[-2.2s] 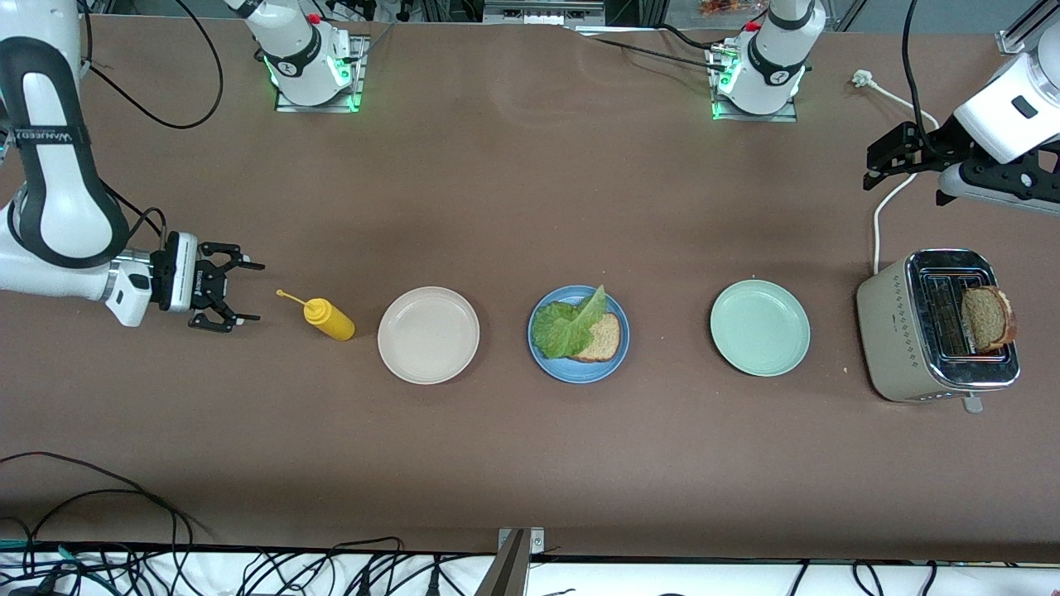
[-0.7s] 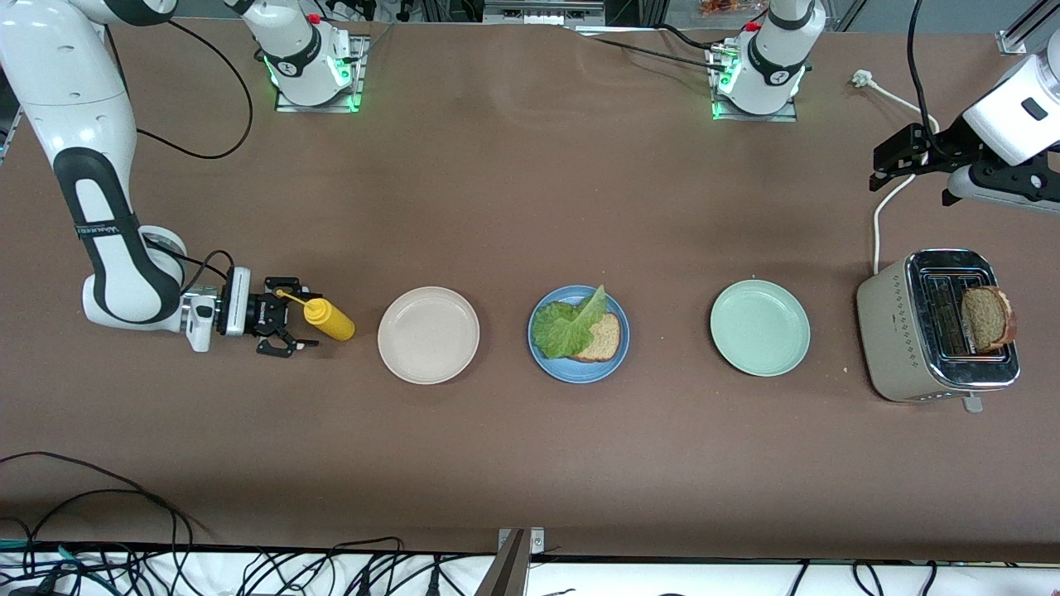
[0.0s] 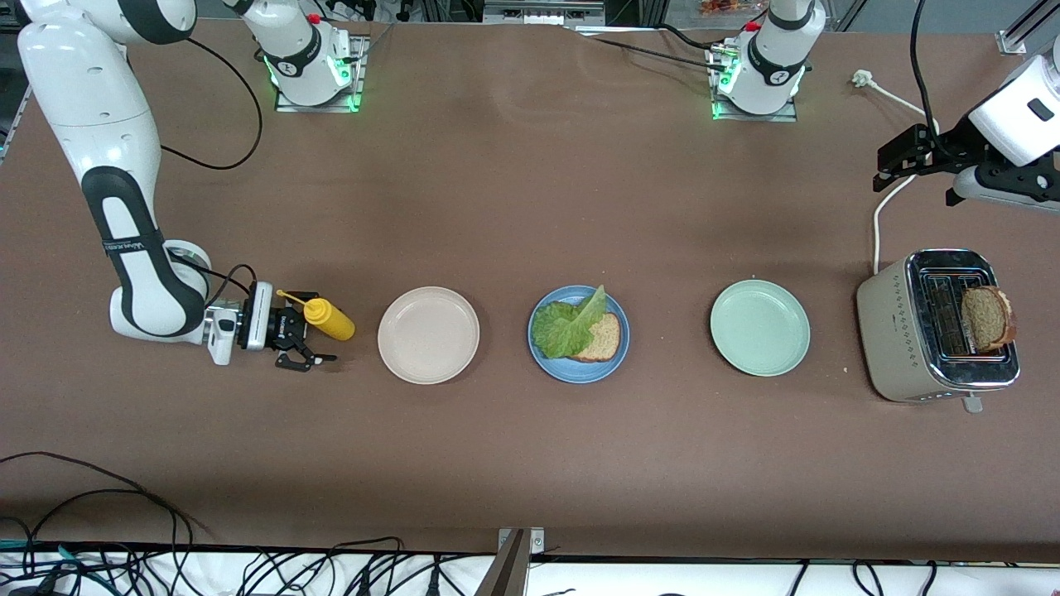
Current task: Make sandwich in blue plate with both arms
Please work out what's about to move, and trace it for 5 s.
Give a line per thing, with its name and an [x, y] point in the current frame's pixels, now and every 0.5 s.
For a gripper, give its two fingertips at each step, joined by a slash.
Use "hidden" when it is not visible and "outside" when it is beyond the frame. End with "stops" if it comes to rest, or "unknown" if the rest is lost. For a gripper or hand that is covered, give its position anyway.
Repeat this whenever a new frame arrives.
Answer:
yellow mustard bottle: [326, 318] [328, 325] [329, 331] [351, 330] [407, 315] [464, 293] [483, 271] [488, 275] [485, 288] stops
robot's right gripper: [335, 356]/[339, 313] [346, 349]/[348, 324] [344, 357]/[346, 342] [347, 342]/[349, 332] [389, 320]/[392, 309] [434, 280]/[439, 271] [464, 258]/[468, 249] [463, 275]/[466, 267] [448, 293]/[451, 285] [450, 296]/[453, 288] [457, 297]/[460, 289]

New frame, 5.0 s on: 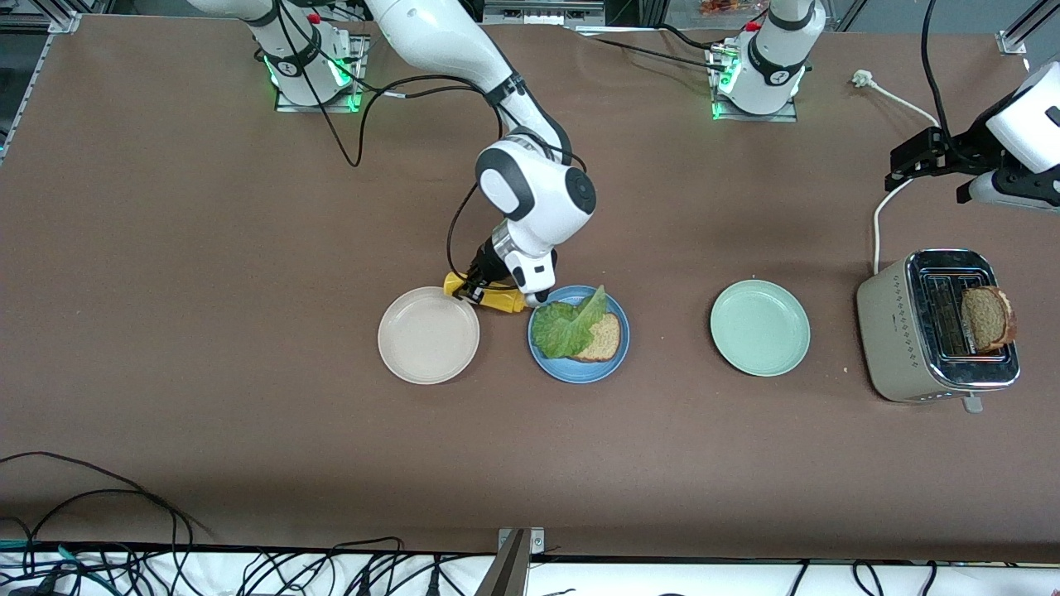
yellow mustard bottle: [487, 293] [477, 301] [458, 301] [402, 307] [367, 308] [340, 308] [313, 308] [315, 313] stops
robot's left gripper: [889, 184]/[955, 195] [889, 184]/[954, 195] [888, 184]/[954, 195] [888, 184]/[954, 195] [888, 184]/[954, 195] [888, 184]/[954, 195] [888, 184]/[954, 195] [888, 184]/[954, 195] [888, 184]/[954, 195] [909, 198]/[973, 205] [962, 232]/[1021, 234]
robot's right gripper: [456, 297]/[459, 289] [456, 297]/[461, 288] [424, 297]/[429, 286] [394, 309]/[397, 297] [338, 307]/[337, 296] [316, 311]/[315, 301] [331, 318]/[329, 308] [336, 330]/[335, 321] [337, 341]/[332, 318] [304, 354]/[299, 313] [247, 357]/[245, 313]

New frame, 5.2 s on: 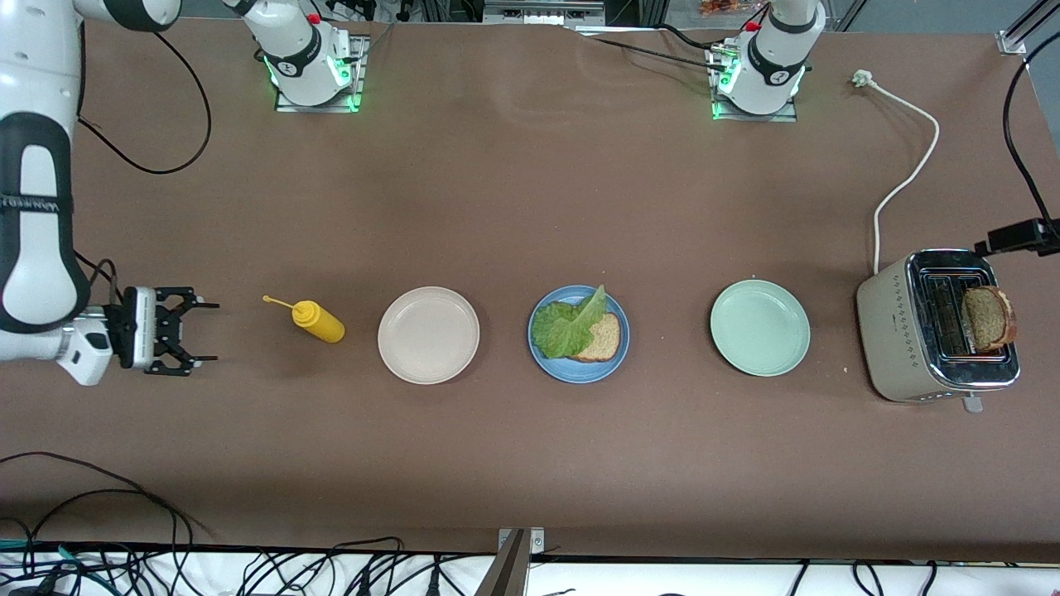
toasted bread slice: [989, 318] [989, 318] [989, 318] [989, 318] [989, 318] [995, 308] [993, 296] [934, 280] [805, 272] [680, 274] [621, 299]
robot's left gripper: [980, 251]/[1037, 250] [1007, 293]/outside [990, 307]/[1044, 307] [977, 305]/[1007, 305] [983, 301]/[990, 301] [997, 294]/[1004, 294] [1022, 265]/[1028, 265] [948, 248]/[955, 250] [830, 242]/[835, 245] [706, 258]/[709, 261] [620, 279]/[622, 282]
robot's right gripper: [214, 355]/[216, 308] [177, 335]/[194, 286] [164, 303]/[202, 262] [158, 276]/[212, 255] [129, 246]/[189, 235] [112, 221]/[176, 213] [94, 223]/[159, 216] [79, 222]/[146, 217] [57, 220]/[125, 216] [56, 220]/[123, 217] [47, 219]/[115, 217]

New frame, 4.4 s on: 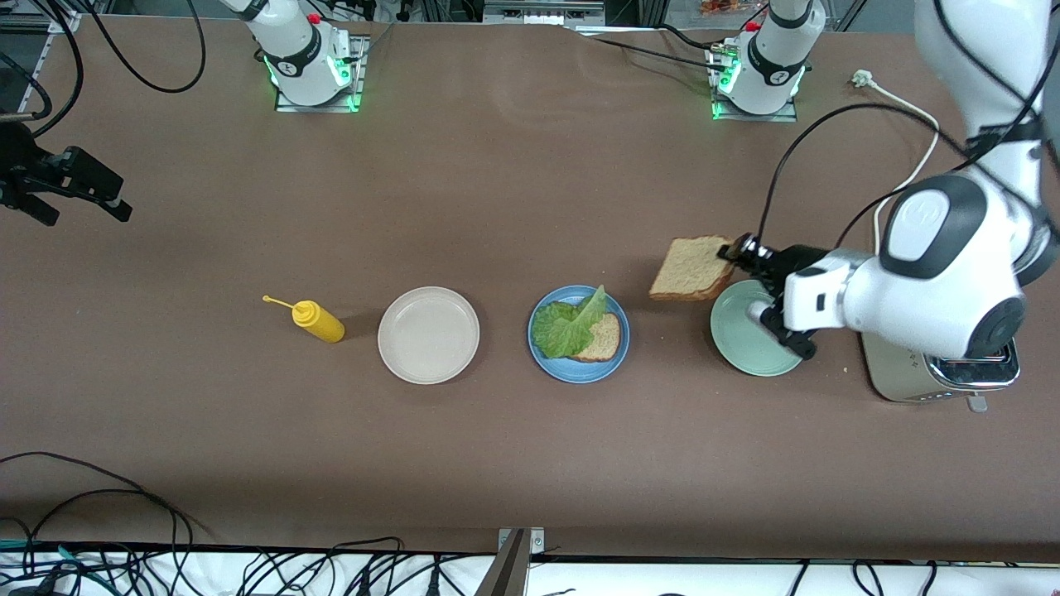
toasted bread slice: [692, 268] [633, 294] [580, 317] [572, 320] [573, 323] stops
robot's left gripper: [724, 249]/[727, 252] [633, 277]/[635, 279] [605, 301]/[607, 303] [598, 305]/[600, 307] [598, 307]/[602, 314] [626, 307]/[642, 331] [659, 306]/[686, 332] [726, 283]/[766, 315] [784, 241]/[840, 269] [842, 193]/[908, 209] [860, 168]/[930, 184]

